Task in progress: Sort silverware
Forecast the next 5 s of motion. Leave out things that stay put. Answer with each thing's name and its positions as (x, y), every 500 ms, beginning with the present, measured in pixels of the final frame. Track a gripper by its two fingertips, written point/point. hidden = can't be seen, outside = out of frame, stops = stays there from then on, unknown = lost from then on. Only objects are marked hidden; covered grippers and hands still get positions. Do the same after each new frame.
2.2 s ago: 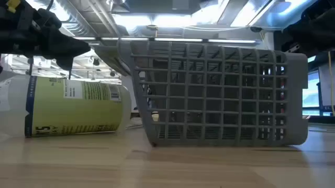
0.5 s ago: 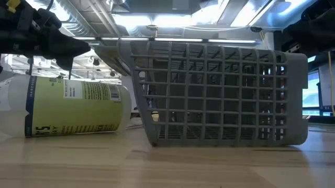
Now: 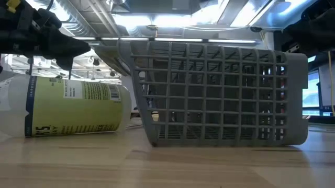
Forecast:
robot's right gripper: (290, 26)/(290, 26) (290, 26)/(290, 26) (290, 27)/(290, 27) (290, 26)/(290, 27) (281, 9)/(281, 9) outside outside outside outside outside outside

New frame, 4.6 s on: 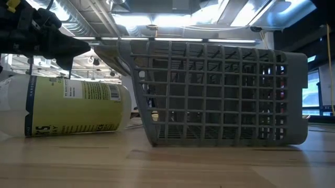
grey cutlery basket: (215, 94) (215, 94) (215, 94) (215, 94) (219, 94) (216, 92) (206, 84) (195, 64) (183, 40) (188, 23) (220, 16)
robot's right gripper: outside outside (117, 38)/(105, 25) (137, 62)/(119, 51) (131, 77)/(111, 66) (121, 75)/(109, 68) (119, 80)/(113, 77) (125, 61)/(120, 58) (129, 26)/(125, 24) (137, 14)/(132, 12) outside

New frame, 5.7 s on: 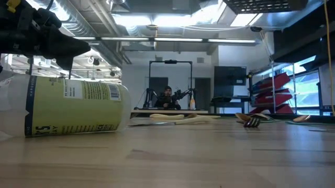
grey cutlery basket: (264, 5) (288, 3) (293, 6) (287, 14) (280, 23) (270, 31) (236, 33) (204, 29) (187, 31) (181, 37) (174, 47)

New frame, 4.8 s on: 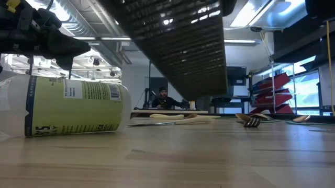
grey cutlery basket: (178, 41) (168, 57) (158, 74) (151, 82) (147, 83) (148, 83) (147, 82) (148, 82) (152, 83) stops
robot's right gripper: outside outside outside (185, 9)/outside (191, 9)/outside (196, 13)/outside (208, 8)/outside outside outside (277, 9)/(268, 15) (278, 68)/(277, 71)

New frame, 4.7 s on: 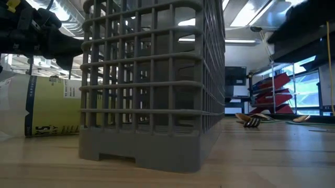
robot's right gripper: (277, 33)/(269, 42) (278, 71)/(282, 76) outside outside outside outside outside outside outside outside outside

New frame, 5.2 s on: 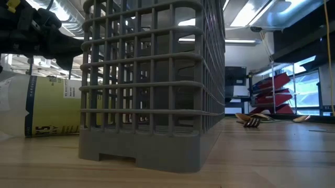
grey cutlery basket: (152, 83) (152, 83) (152, 83) (153, 81) (161, 76) (166, 73) stops
robot's right gripper: outside outside (203, 2)/(203, 2) (201, 22)/(201, 22) (202, 37)/(202, 37) (202, 38)/(202, 38) (204, 36)/(201, 41) (214, 14)/(210, 19) (242, 27)/(238, 31) (244, 78)/(246, 78) (251, 91)/(254, 89)

